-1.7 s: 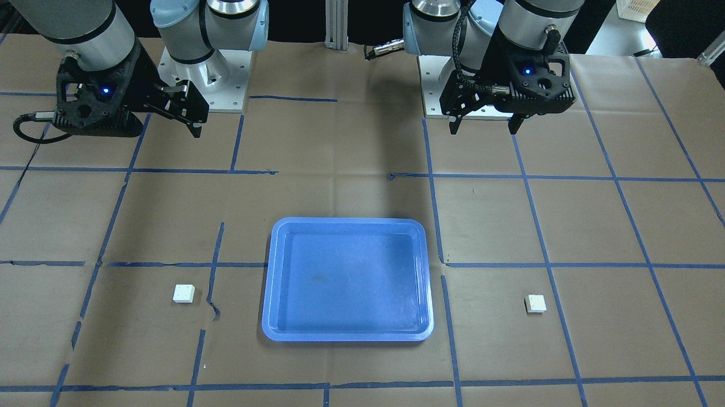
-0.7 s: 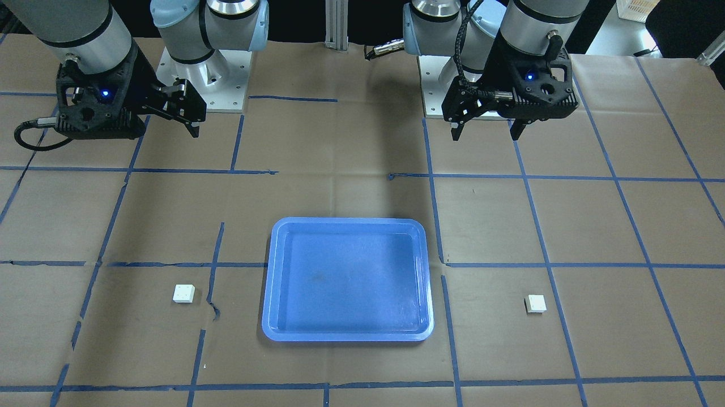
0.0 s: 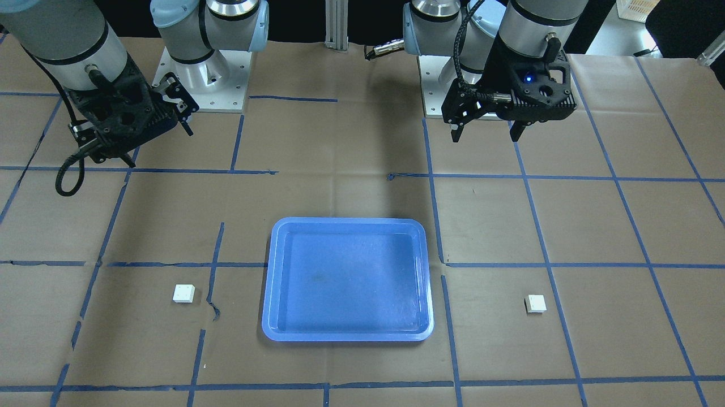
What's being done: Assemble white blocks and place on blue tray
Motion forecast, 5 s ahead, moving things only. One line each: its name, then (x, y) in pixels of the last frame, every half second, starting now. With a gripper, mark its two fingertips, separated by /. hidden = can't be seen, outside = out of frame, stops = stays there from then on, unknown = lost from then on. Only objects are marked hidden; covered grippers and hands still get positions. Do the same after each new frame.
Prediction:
small white block: (535, 303) (535, 303) (535, 303) (535, 303) (535, 303) (535, 303) (531, 303) (513, 301) (496, 299) (471, 295) (415, 280)
robot's left gripper: (509, 139)/(456, 139) (510, 139)/(457, 139) (525, 168)/(475, 167) (551, 235)/(506, 238) (562, 276)/(520, 280) (551, 295)/(512, 297) (549, 299)/(514, 299) (541, 302)/(522, 302) (537, 301)/(521, 301) (475, 291)/(458, 290) (401, 273)/(384, 270)
robot's right gripper: (188, 135)/(135, 163) (133, 139)/(101, 186) (86, 170)/(69, 221) (120, 202)/(106, 251) (150, 235)/(135, 279) (167, 253)/(156, 294) (177, 262)/(166, 302) (183, 269)/(172, 309) (185, 271)/(176, 309) (186, 280)/(181, 302) (178, 289)/(174, 305)

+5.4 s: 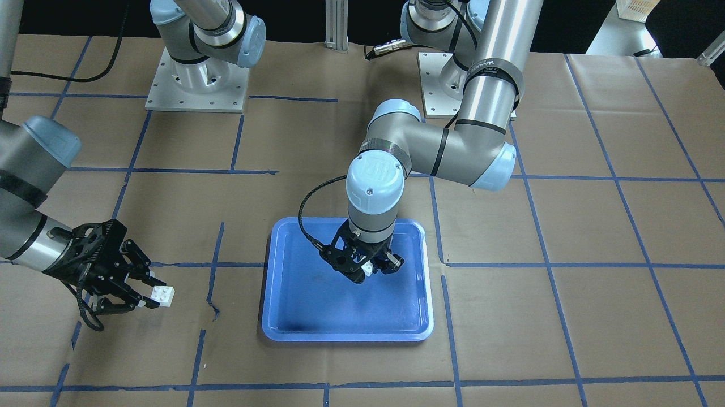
small white block: (162, 296) (159, 268) (164, 256) (175, 249) (190, 247) (205, 244) (222, 245) (250, 251) (286, 261) (322, 271) (331, 271)
small white block: (366, 267) (361, 262) (355, 260) stops
robot's left gripper: (376, 268)/(363, 259) (367, 268)/(362, 254) (356, 266)/(354, 251) (356, 269)/(355, 254) (356, 272)/(355, 257) (358, 279)/(355, 246) (393, 253)/(385, 217) (430, 204)/(415, 166) (443, 171)/(417, 134) (458, 136)/(415, 109) (469, 137)/(413, 127)
robot's right gripper: (164, 289)/(159, 305) (161, 262)/(154, 279) (164, 246)/(158, 263) (183, 240)/(178, 256) (200, 238)/(197, 254) (207, 238)/(204, 253) (219, 237)/(216, 253) (260, 249)/(257, 266) (307, 261)/(305, 277) (325, 266)/(323, 281) (333, 264)/(332, 279)

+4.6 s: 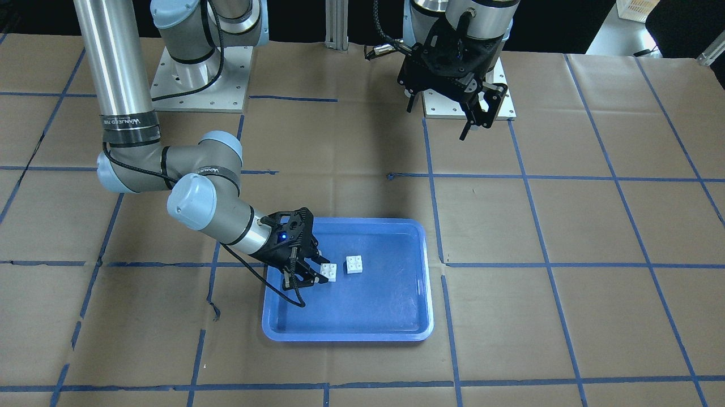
small white block: (327, 272) (332, 271) (337, 269) (340, 267) (340, 266) stops
robot's left gripper: (460, 136)/(413, 112) (472, 137)/(415, 129) (489, 127)/(433, 124) (500, 122)/(444, 120) (504, 124)/(448, 122) stops
robot's right gripper: (327, 266)/(325, 281) (335, 264)/(333, 278) (339, 262)/(337, 277) (339, 260)/(338, 275) (340, 259)/(338, 273) stops

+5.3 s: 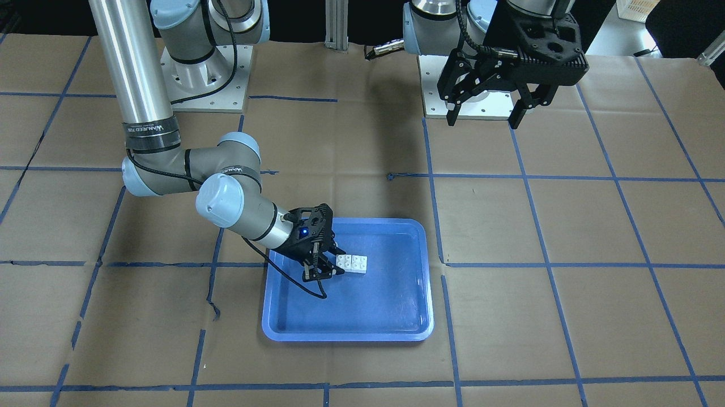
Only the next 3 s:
robot's right gripper: (343, 255)/(342, 272) (343, 253)/(339, 279) (328, 252)/(314, 293) (288, 240)/(258, 279) (241, 220)/(190, 244) (202, 178)/(142, 181) (189, 133)/(129, 130)

